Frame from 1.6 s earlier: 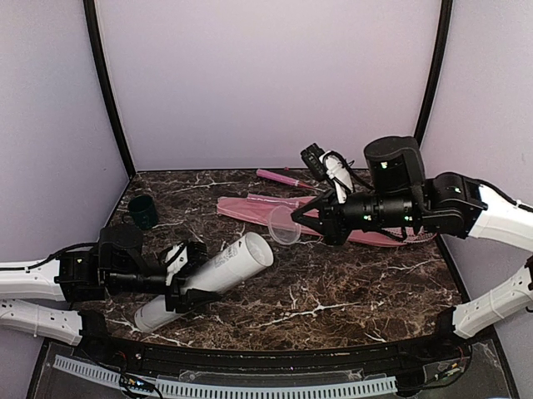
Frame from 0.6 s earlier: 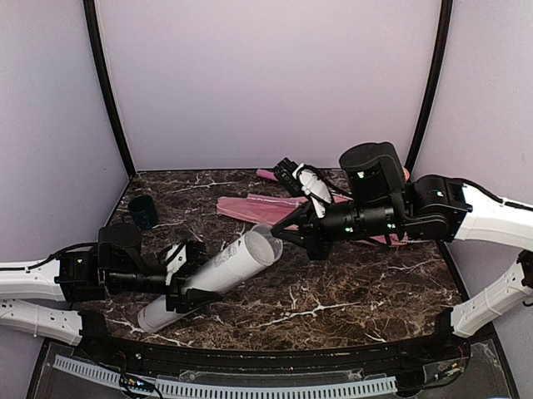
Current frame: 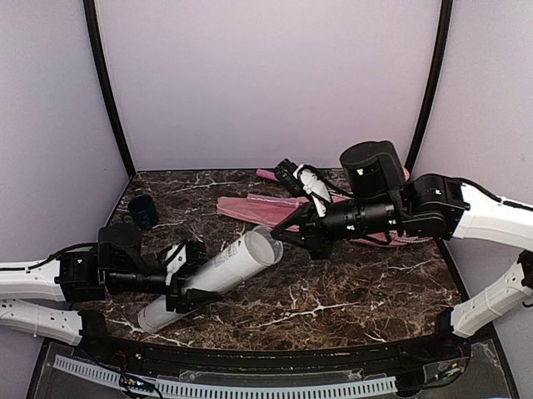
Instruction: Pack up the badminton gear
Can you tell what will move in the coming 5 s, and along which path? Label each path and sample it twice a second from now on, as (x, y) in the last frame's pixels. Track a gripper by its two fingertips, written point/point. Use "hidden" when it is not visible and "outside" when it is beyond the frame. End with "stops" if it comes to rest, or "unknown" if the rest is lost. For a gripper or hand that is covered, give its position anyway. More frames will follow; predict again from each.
white shuttlecock tube: (207, 281) (207, 281) (207, 280) (205, 281) (204, 283) (204, 284) (204, 274) (186, 251) (170, 232) (167, 227) (165, 232)
clear plastic tube cap: (266, 244) (263, 245) (260, 246) (258, 249) (257, 253) (257, 255) (257, 234) (232, 201) (208, 177) (204, 181) (204, 191)
robot's left gripper: (219, 271)/(223, 298) (219, 271)/(222, 298) (219, 271)/(222, 298) (218, 271)/(221, 298) (217, 274)/(219, 302) (217, 277)/(218, 305) (215, 261)/(223, 286) (185, 222)/(203, 235) (175, 208)/(191, 219) (172, 206)/(191, 219) (173, 195)/(196, 208)
robot's right gripper: (272, 233)/(273, 233) (270, 238)/(270, 237) (263, 239)/(264, 238) (257, 244)/(264, 233) (248, 250)/(255, 237) (242, 258)/(248, 243) (270, 229)/(279, 211) (295, 199)/(306, 180) (296, 212)/(308, 195) (299, 206)/(315, 192) (301, 210)/(319, 203)

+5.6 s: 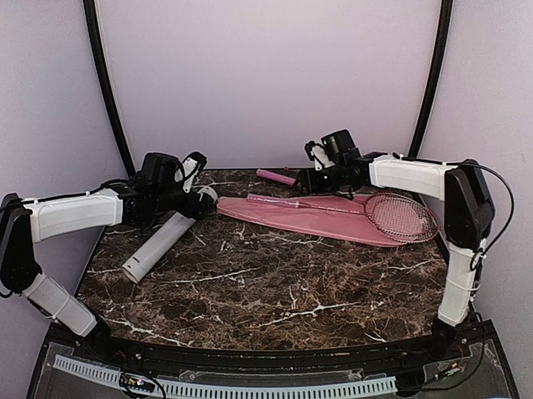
pink racket bag: (326, 220) (326, 220) (326, 220) (325, 223) (317, 238) (316, 257) (316, 265) (316, 263) (309, 263) (300, 267) (296, 266)
pink-handled badminton racket: (346, 204) (346, 204) (345, 205) (341, 212) (331, 228) (327, 242) (327, 247) (327, 246) (319, 244) (303, 252) (296, 252)
pink-handled badminton racket: (343, 214) (343, 214) (343, 214) (341, 218) (334, 231) (333, 247) (334, 254) (334, 252) (328, 249) (312, 251) (304, 249)
robot's left gripper: (186, 187)/(211, 201) (188, 196)/(212, 209) (188, 202)/(212, 214) (181, 197)/(207, 204) (188, 193)/(213, 199) (206, 206)/(227, 212) (234, 224)/(248, 233) (247, 239)/(258, 249) (250, 249)/(258, 258) (250, 282)/(258, 292) (248, 269)/(264, 284)
robot's right gripper: (294, 187)/(311, 186) (289, 176)/(308, 179) (294, 183)/(311, 185) (297, 197)/(305, 197) (287, 223)/(293, 219) (288, 251)/(299, 242) (328, 258)/(347, 257) (346, 272)/(370, 281) (342, 264)/(366, 273) (330, 250)/(350, 255) (317, 231)/(333, 235)

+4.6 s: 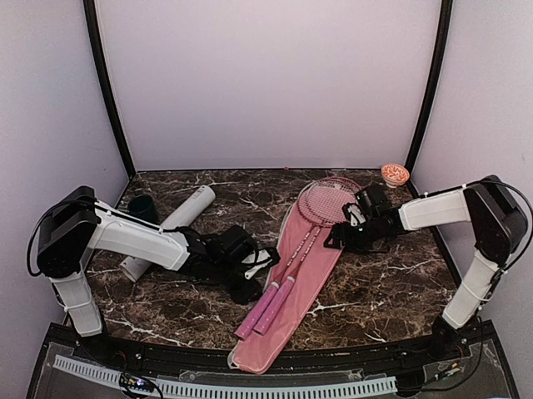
pink racket bag: (297, 268) (296, 265) (293, 264) (289, 264) (285, 264) (297, 259) (316, 250) (324, 243) (325, 247) stops
pink-handled badminton racket: (298, 254) (295, 251) (291, 249) (287, 247) (282, 244) (261, 241) (238, 240) (234, 248) stops
pink-handled badminton racket: (307, 252) (303, 248) (299, 246) (295, 245) (291, 244) (270, 240) (245, 238) (240, 244) stops
robot's left gripper: (252, 286)/(260, 296) (253, 256)/(271, 269) (280, 233)/(296, 239) (292, 242)/(301, 245) (294, 241)/(296, 242) (268, 233)/(270, 233) (241, 237)/(243, 236) (231, 242)/(233, 242) (224, 235)/(238, 233) (207, 214)/(236, 211) (191, 210)/(222, 208)
robot's right gripper: (325, 245)/(344, 249) (318, 231)/(334, 235) (323, 244)/(335, 250) (317, 247)/(325, 251) (316, 246)/(321, 248) (333, 244)/(334, 245) (344, 229)/(344, 229) (348, 222)/(349, 221) (349, 227)/(366, 226) (298, 217)/(314, 215) (301, 225)/(304, 225)

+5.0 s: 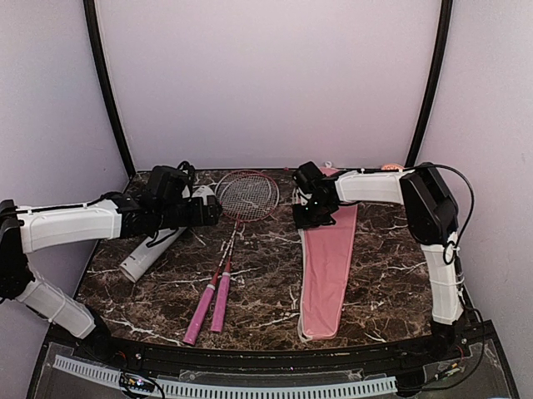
pink racket bag: (326, 249) (331, 251) (331, 253) (327, 253) (325, 254) (324, 254) (318, 252) (314, 251) (309, 254) (305, 254) (303, 255)
pink-handled badminton racket: (232, 252) (232, 252) (232, 252) (232, 253) (228, 245) (221, 234) (223, 257) (223, 285) (251, 273) (272, 259) (284, 253)
robot's left gripper: (190, 211)/(221, 209) (188, 226)/(217, 225) (189, 259)/(206, 260) (210, 270)/(220, 270) (222, 265)/(224, 265) (212, 253)/(214, 253) (205, 280)/(207, 281) (209, 306)/(211, 307) (255, 284)/(257, 285) (275, 270)/(277, 270) (278, 265)/(280, 265)
robot's right gripper: (302, 225)/(303, 225) (310, 219)/(311, 219) (315, 214)/(316, 215) (309, 217)/(310, 217) (307, 217)/(308, 217) (307, 218)/(308, 218) (306, 212)/(306, 213) (302, 212)/(303, 212) (289, 218)/(290, 218) (282, 223)/(283, 224) (280, 224)/(280, 224)

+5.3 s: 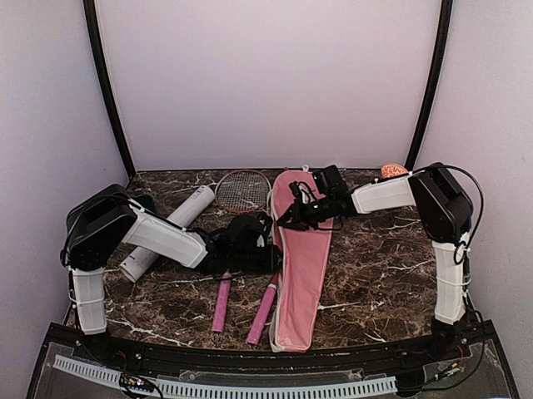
pink-handled badminton racket: (286, 255) (291, 256) (291, 256) (291, 256) (293, 256) (294, 255) hidden hidden hidden (296, 251) (297, 251)
robot's left gripper: (276, 260)/(285, 260) (257, 255)/(276, 260) (237, 315)/(242, 343) (252, 330)/(252, 351) (260, 330)/(260, 348) (265, 330)/(265, 341) (270, 335)/(270, 342) (275, 335)/(276, 342) (284, 330)/(284, 337) (284, 325)/(285, 335) (292, 328)/(293, 338)
robot's right gripper: (278, 223)/(280, 224) (287, 214)/(300, 217) (287, 274)/(301, 272) (280, 298)/(294, 295) (282, 305)/(286, 304) (279, 298)/(280, 298) (277, 302)/(277, 302) (275, 298)/(276, 298) (275, 304)/(283, 305) (322, 290)/(335, 291) (334, 315)/(342, 317)

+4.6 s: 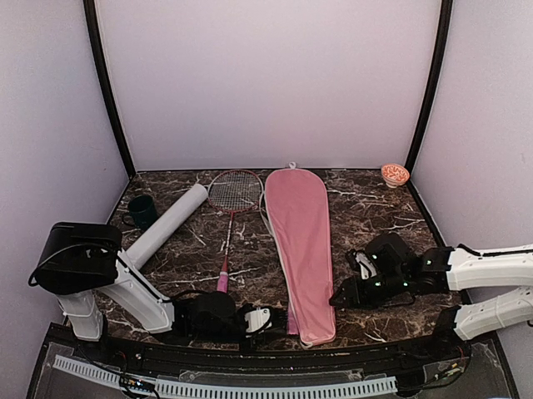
robot's left gripper: (284, 325)/(285, 336) (293, 328)/(294, 336) (302, 325)/(303, 332) (306, 327)/(307, 334) (310, 323)/(311, 333) (295, 323)/(296, 340) (267, 284)/(277, 303) (222, 262)/(241, 273) (205, 261)/(226, 264) (207, 264)/(224, 265) (217, 256)/(231, 256)
robot's right gripper: (331, 301)/(344, 303) (333, 317)/(339, 318) (331, 317)/(334, 318) (327, 320)/(330, 320) (323, 322)/(330, 323) (320, 302)/(331, 302) (294, 276)/(308, 273) (281, 268)/(296, 262) (281, 263)/(293, 258) (287, 255)/(290, 253) (290, 251)/(291, 250)

